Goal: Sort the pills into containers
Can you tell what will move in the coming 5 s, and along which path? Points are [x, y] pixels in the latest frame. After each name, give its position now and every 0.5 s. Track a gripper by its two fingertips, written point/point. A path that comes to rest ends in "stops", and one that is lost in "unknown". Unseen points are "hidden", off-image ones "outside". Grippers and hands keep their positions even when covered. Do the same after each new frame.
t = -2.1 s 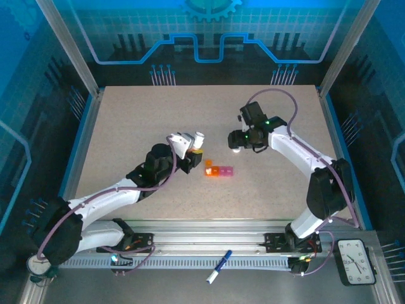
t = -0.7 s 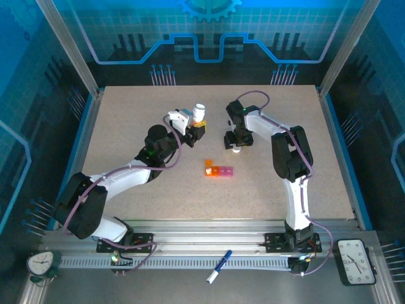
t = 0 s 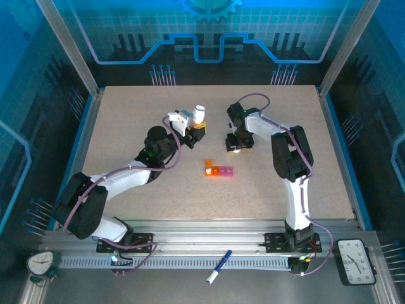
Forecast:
white pill bottle: [198, 117] [199, 118] [201, 123] [204, 128] [207, 132] [212, 134] [212, 135] stops
white bottle cap: [237, 149] [237, 149] [236, 139] [236, 129] [234, 120] [226, 122] [220, 128] [219, 129] stops
robot's left gripper: [196, 117]/[204, 123] [197, 119]/[204, 125] [199, 122]/[206, 128] [203, 129]/[210, 135] [206, 132]/[212, 138] [210, 133]/[216, 140] [212, 136]/[217, 143] stops
robot's right gripper: [232, 150]/[242, 149] [233, 150]/[241, 149] [234, 147]/[241, 146] [236, 134]/[243, 134] [232, 119]/[238, 119] [223, 123]/[229, 122] [217, 130]/[224, 129] [217, 131]/[223, 130] [214, 133]/[219, 133] [219, 134]/[225, 134] [218, 133]/[224, 133]

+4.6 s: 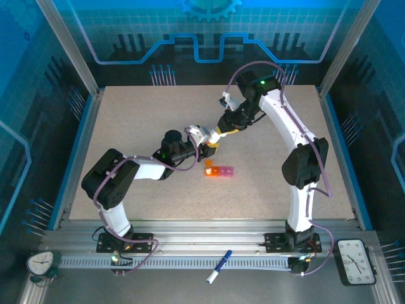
white pill bottle: [213, 138] [214, 138] [214, 138] [214, 139] [214, 138] [215, 135] [215, 128] [215, 120] [213, 116] [210, 113] [210, 114]
white bottle cap: [221, 132] [219, 131] [218, 131] [217, 132] [218, 131] [219, 129] [218, 121] [217, 113] [215, 108] [211, 105] [211, 106]
robot's left gripper: [213, 137]/[217, 145] [213, 137]/[217, 144] [213, 137]/[218, 145] [212, 139]/[217, 146] [213, 136]/[218, 143] [213, 135]/[218, 142] [214, 131]/[219, 138] [217, 121]/[221, 129] [214, 117]/[217, 124] stops
robot's right gripper: [220, 134]/[225, 133] [217, 133]/[223, 132] [216, 134]/[221, 133] [214, 135]/[221, 135] [209, 134]/[219, 134] [208, 120]/[220, 123] [227, 96]/[237, 102] [232, 100]/[244, 103] [221, 108]/[236, 104] [216, 103]/[231, 97] [203, 107]/[217, 100]

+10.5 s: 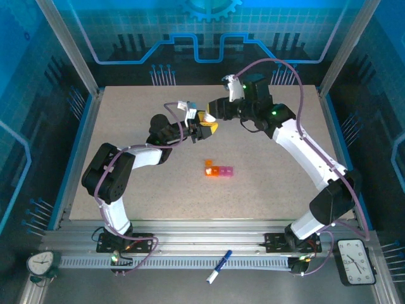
robot's right gripper: [208, 108]/[215, 106] [208, 107]/[216, 107] [205, 110]/[219, 109] [200, 111]/[221, 108] [213, 102]/[229, 97] [208, 109]/[221, 102] [208, 109]/[217, 106] [209, 110]/[215, 108] [206, 109]/[217, 108] [206, 110]/[225, 108] [210, 101]/[225, 97]

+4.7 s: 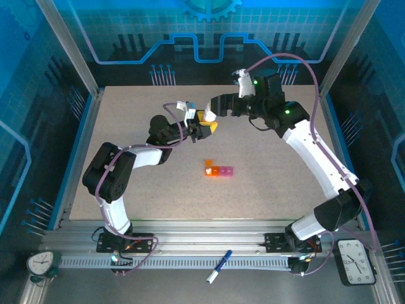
robot's right gripper: [211, 104]/[228, 101] [210, 106]/[223, 102] [209, 108]/[217, 106] [208, 108]/[215, 107] [206, 107]/[216, 107] [206, 105]/[224, 102] [208, 104]/[223, 97] [206, 108]/[217, 103] [208, 108]/[215, 106] [206, 108]/[213, 107] [204, 110]/[218, 109]

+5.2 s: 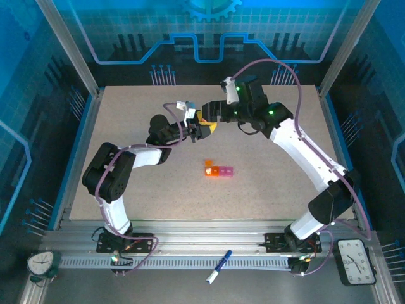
robot's right gripper: [204, 111]/[221, 110] [212, 106]/[226, 101] [209, 110]/[220, 106] [209, 109]/[215, 107] [209, 110]/[214, 107] [208, 110]/[214, 109] [205, 108]/[218, 106] [213, 101]/[229, 96] [210, 107]/[222, 102] [209, 108]/[220, 104] [209, 111]/[218, 107]

